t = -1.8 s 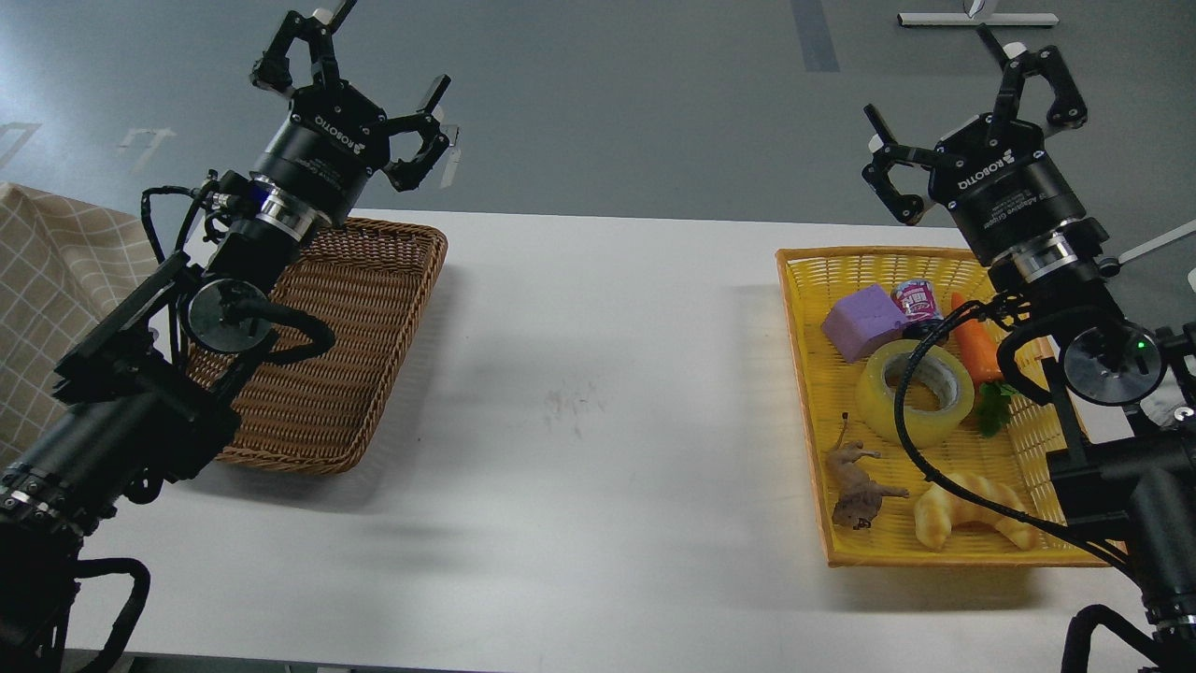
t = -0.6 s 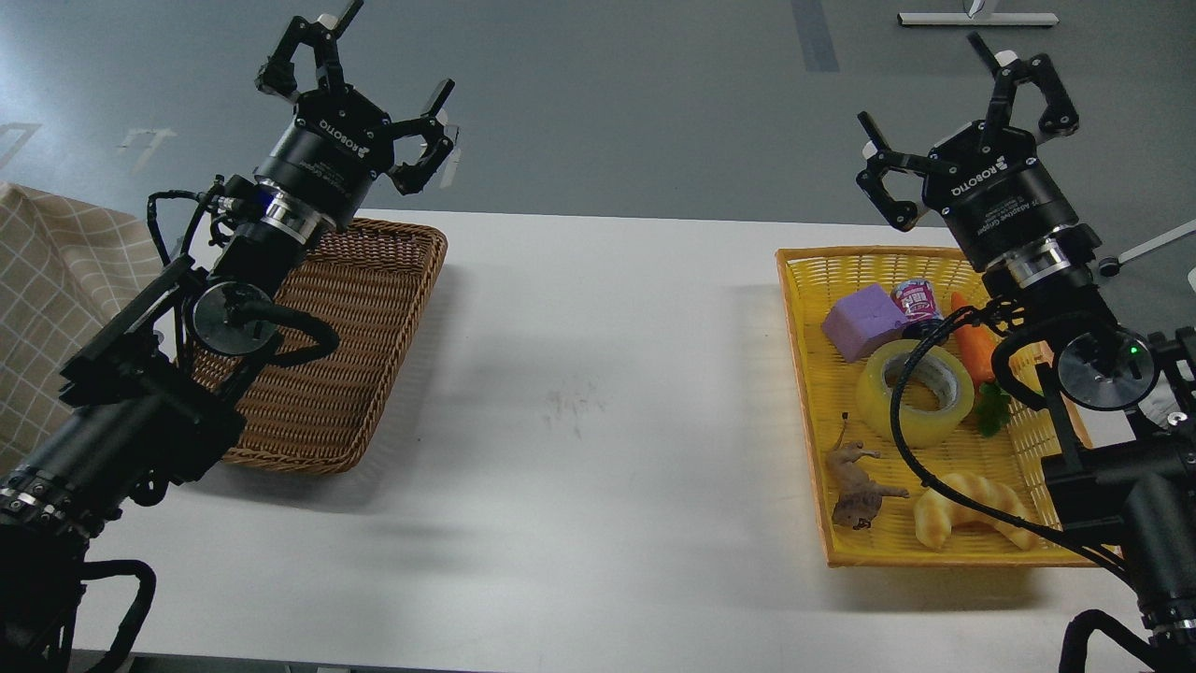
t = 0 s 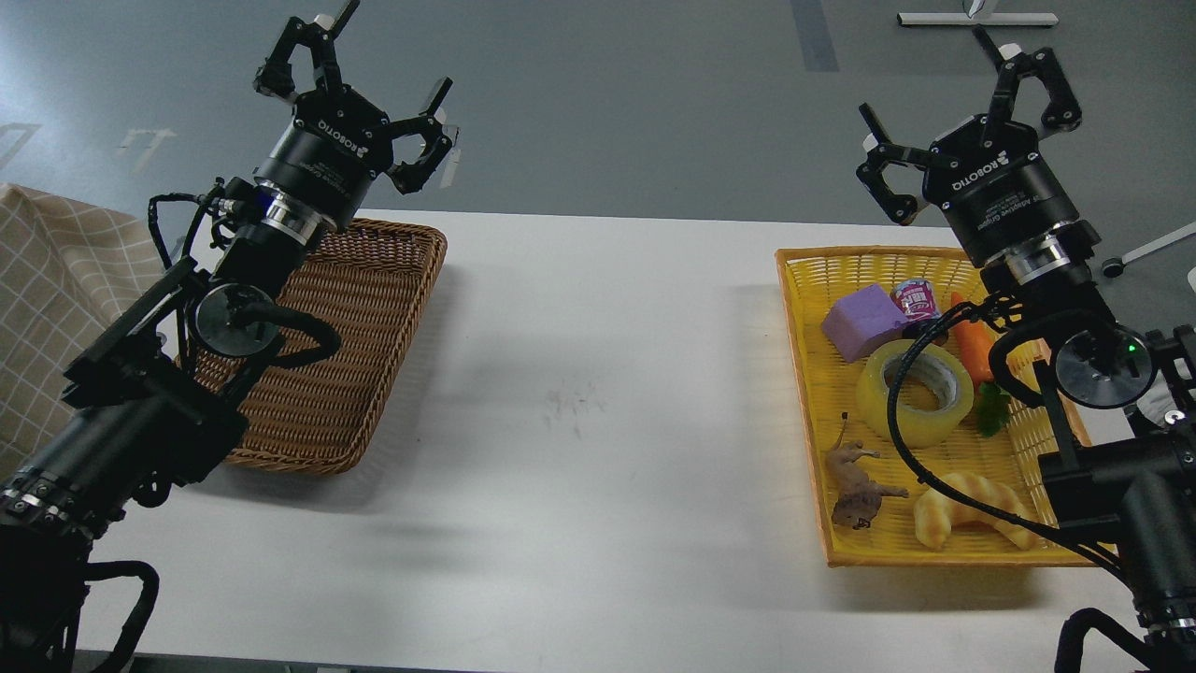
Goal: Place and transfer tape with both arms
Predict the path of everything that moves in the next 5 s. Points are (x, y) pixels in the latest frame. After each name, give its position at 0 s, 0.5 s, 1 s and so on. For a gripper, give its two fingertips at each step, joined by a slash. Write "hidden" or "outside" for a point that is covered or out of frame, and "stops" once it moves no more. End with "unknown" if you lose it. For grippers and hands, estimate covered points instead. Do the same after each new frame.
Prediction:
robot's right gripper: (974, 32)/(871, 103) (978, 26)/(874, 97) (978, 29)/(875, 100) (976, 38)/(875, 109) (1008, 36)/(920, 121) (1010, 80)/(983, 167) (1017, 214)/(1060, 265) (980, 278)/(1051, 296) (939, 354)/(1001, 358) (938, 372)/(982, 374) (952, 375)/(952, 375)

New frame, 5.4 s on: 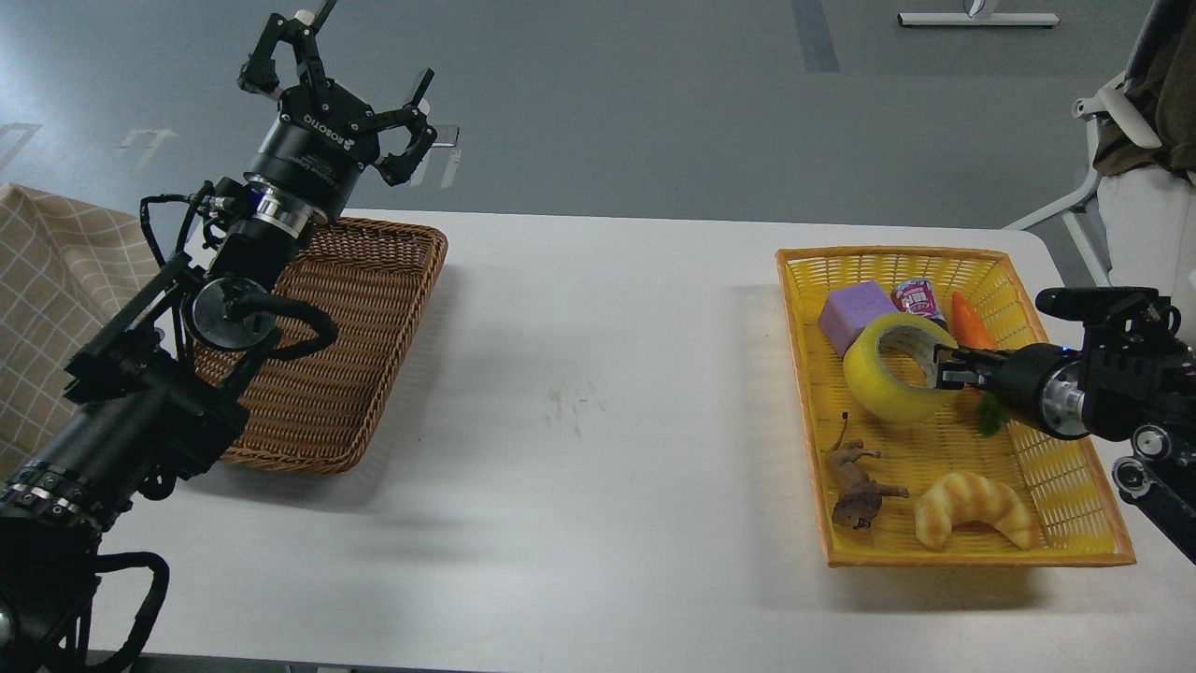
yellow tape roll: (901, 368) (895, 273) (780, 234) (654, 317) (605, 371) (598, 385) (597, 394) stops
robot's left gripper: (331, 1)/(419, 69) outside/(405, 63) outside/(386, 55) outside/(392, 56) outside/(392, 55) outside/(391, 54) outside/(390, 54) outside/(389, 54) outside/(387, 59) stops
robot's right gripper: (943, 352)/(943, 352) (961, 244)/(961, 244) (807, 206)/(807, 206) (685, 290)/(685, 290) (639, 337)/(639, 337) (626, 361)/(626, 361) (606, 371)/(637, 356) (595, 372)/(658, 344) (622, 242)/(688, 246) (783, 56)/(799, 127) outside/(924, 6)

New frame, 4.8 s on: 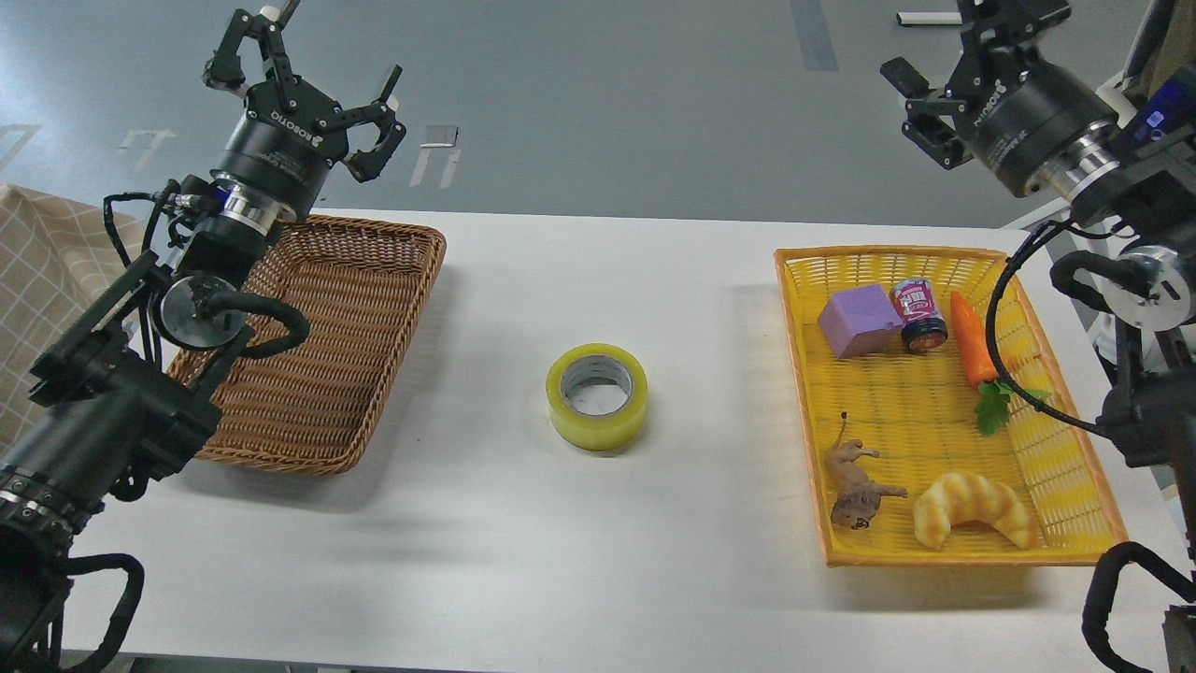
robot's left gripper: outside/(387, 65) outside/(384, 58) (309, 9)/(397, 79) (312, 14)/(398, 85) (317, 18)/(400, 90) (333, 21)/(408, 97) (313, 17)/(387, 96) (351, 27)/(406, 110) (436, 43)/(444, 114) (508, 137)/(468, 157) (548, 246)/(487, 217)
robot's right gripper: outside/(893, 54) outside/(932, 29) outside/(933, 54) outside/(925, 57) (1029, 6)/(926, 87) (1041, 3)/(936, 85) (1047, 10)/(943, 91) (1044, 16)/(941, 97) (1040, 34)/(940, 113) (1050, 67)/(950, 139) (1047, 76)/(948, 147)

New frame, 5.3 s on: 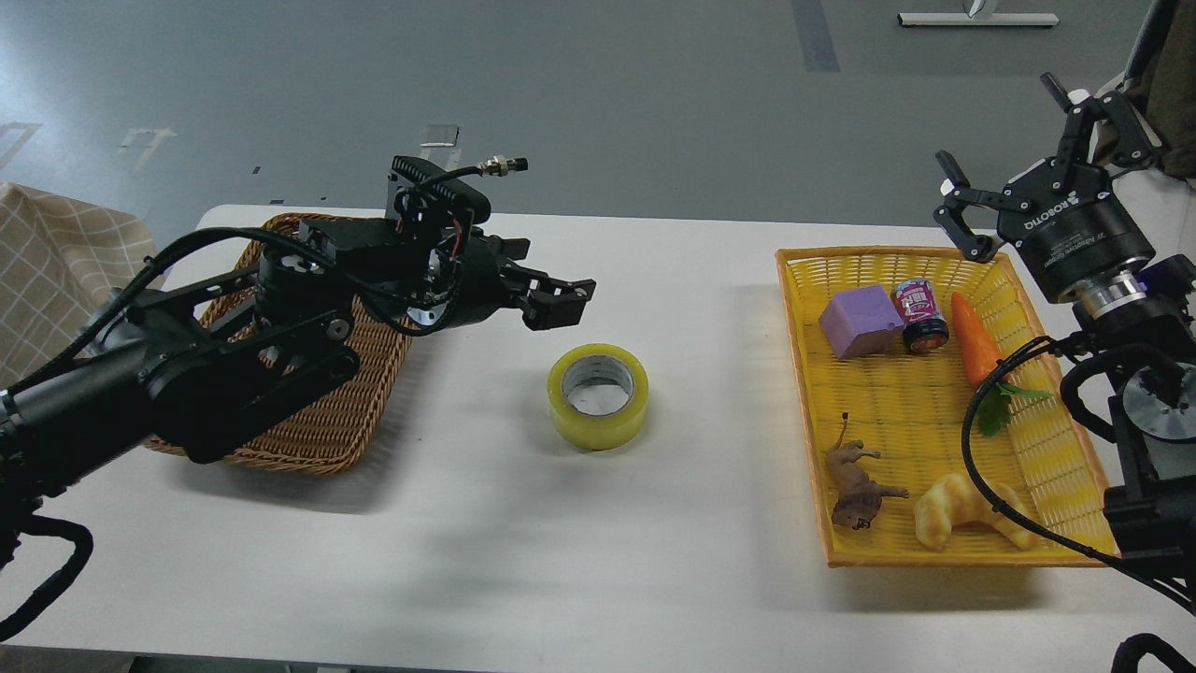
yellow tape roll: (598, 396) (598, 396) (598, 396) (598, 396) (598, 396) (611, 404) (601, 344) (565, 258) (438, 257) (334, 285) (303, 329)
robot's left gripper: (590, 284)/(530, 246) (610, 346)/(552, 307) (602, 356)/(543, 321) (604, 377)/(550, 342) (606, 379)/(568, 355) (584, 375)/(584, 375) (614, 319)/(614, 319) (544, 228)/(544, 228) (407, 197)/(407, 197) (308, 260)/(308, 260) (273, 303)/(273, 303)

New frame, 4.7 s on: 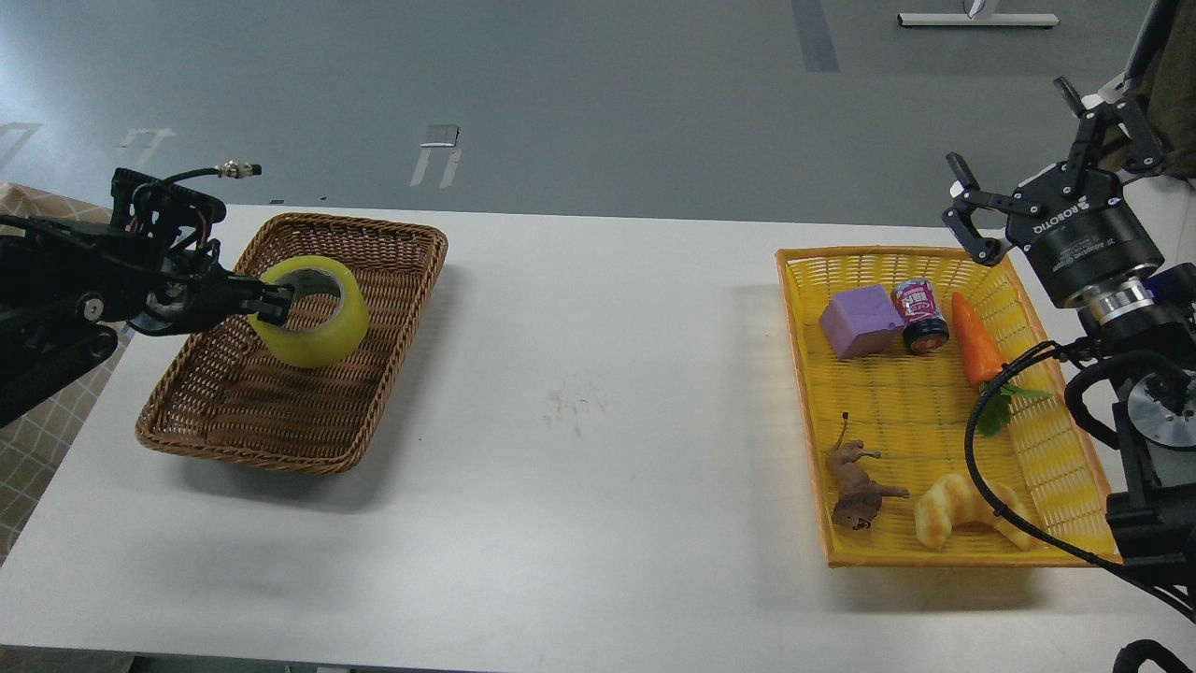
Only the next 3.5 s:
yellow tape roll: (308, 312) (299, 342) (291, 351) (288, 359) stops
robot's left gripper: (283, 291)/(283, 291) (272, 319)/(272, 319) (262, 334)/(262, 334) (289, 338)/(236, 327) (344, 204)/(282, 212) outside/(468, 6) outside/(535, 71) unknown
robot's right gripper: (1060, 84)/(959, 151) (1059, 87)/(959, 155) (1060, 85)/(959, 153) (1059, 87)/(959, 155) (1060, 82)/(959, 150) (1073, 48)/(968, 121) (1050, 18)/(945, 94) unknown

